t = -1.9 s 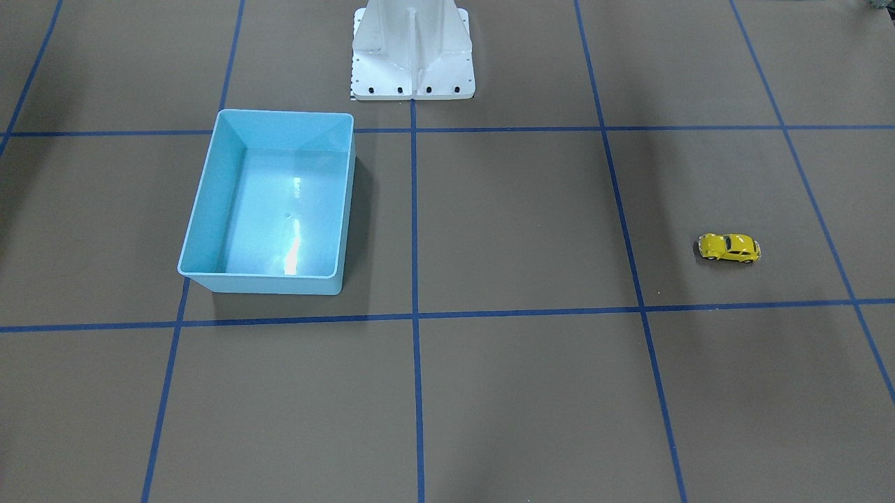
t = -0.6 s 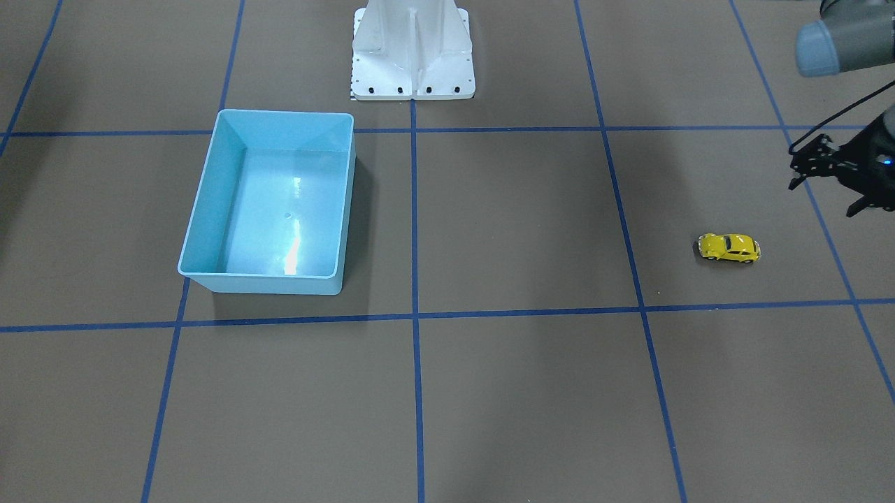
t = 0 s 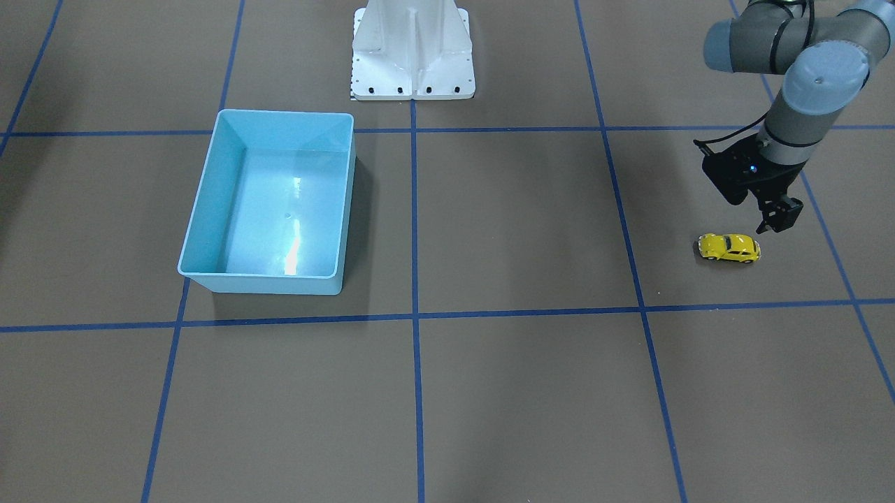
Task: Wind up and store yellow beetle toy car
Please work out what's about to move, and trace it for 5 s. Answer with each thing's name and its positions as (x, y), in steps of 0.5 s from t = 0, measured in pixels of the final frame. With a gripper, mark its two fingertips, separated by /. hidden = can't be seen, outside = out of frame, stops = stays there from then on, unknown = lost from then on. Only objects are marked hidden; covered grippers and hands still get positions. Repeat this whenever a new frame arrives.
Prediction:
yellow beetle toy car: (729, 247) (729, 247) (729, 247) (729, 247) (724, 248) (720, 249) (711, 249) (668, 247) (623, 245) (607, 245) (605, 245)
robot's left gripper: (759, 233)/(729, 196) (732, 271)/(725, 230) (724, 277)/(720, 235) (727, 270)/(722, 229) (723, 266)/(719, 232) (712, 266)/(710, 243) (697, 264)/(695, 241) (663, 267)/(660, 243) (613, 262)/(609, 238) (582, 261)/(582, 237) (585, 262)/(586, 238)

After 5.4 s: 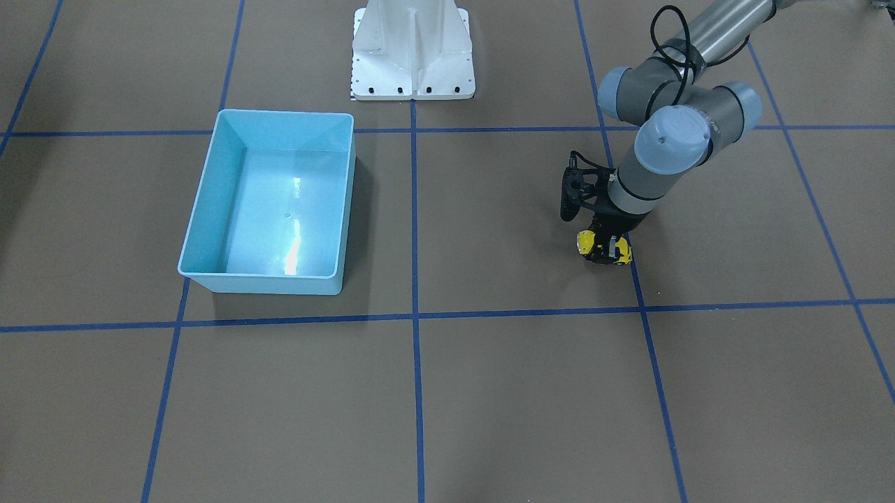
yellow beetle toy car: (604, 246) (610, 245) (616, 243) (622, 243) (628, 242) (635, 242) (645, 241) (655, 240) (663, 240) (670, 240) (674, 241)
robot's left gripper: (589, 262)/(589, 239) (593, 261)/(593, 238) (599, 259)/(599, 236) (607, 257)/(608, 234) (613, 256)/(614, 233) (617, 256)/(619, 233) (627, 255)/(629, 233) (637, 254)/(638, 232) (647, 255)/(648, 233) (652, 254)/(654, 232) (656, 254)/(657, 233)

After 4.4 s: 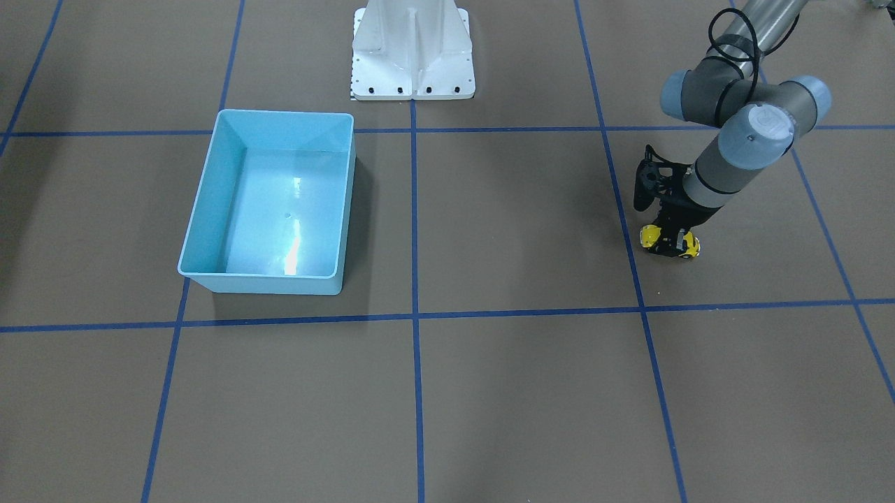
yellow beetle toy car: (670, 240) (674, 241) (680, 242) (686, 242) (692, 240) (698, 241) (664, 236) (542, 215) (394, 187) stops
robot's left gripper: (652, 254)/(653, 233) (655, 254)/(657, 232) (662, 257)/(664, 235) (668, 256)/(669, 234) (673, 254)/(675, 232) (680, 254)/(681, 232) (690, 261)/(690, 229) (708, 269)/(705, 228) (746, 277)/(732, 234) (836, 266)/(793, 229) outside

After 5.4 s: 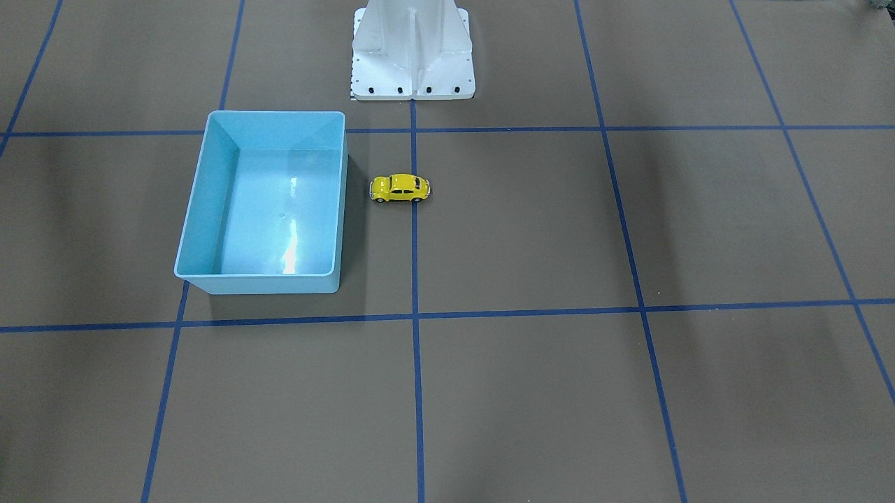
robot's right gripper: outside (15, 111)/outside (157, 121)/(100, 168) (290, 123)/(264, 173) (363, 111)/(352, 156) (393, 133)/(388, 173) (397, 154)/(393, 192) (399, 168)/(396, 205) (405, 173)/(402, 209) (405, 171)/(403, 204) (409, 176)/(406, 194)

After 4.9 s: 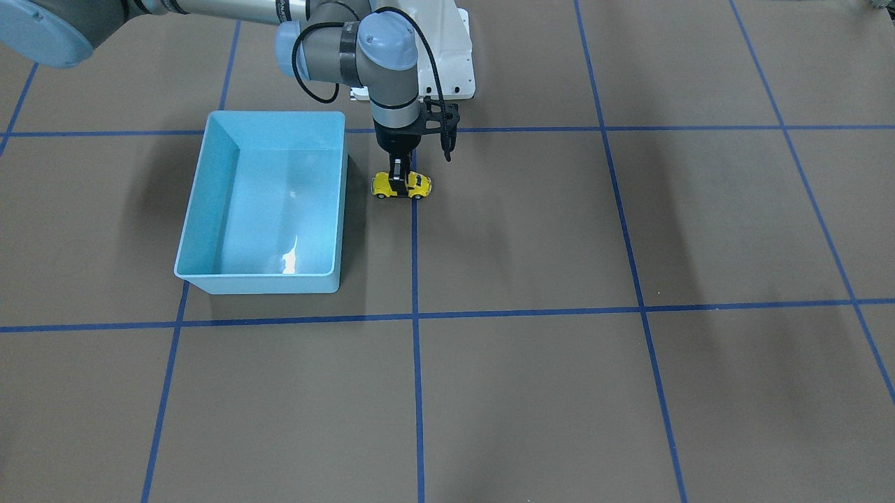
yellow beetle toy car: (401, 184) (403, 163) (378, 162) (336, 174) (293, 185) (286, 193) stops
robot's right gripper: (406, 179)/(404, 197) (418, 160)/(415, 178) (375, 131)/(371, 151) (306, 144)/(303, 165) (295, 174)/(293, 194) (289, 187)/(287, 207) (295, 181)/(293, 204) (296, 164)/(289, 204) (232, 141)/(206, 188) (27, 182)/outside outside

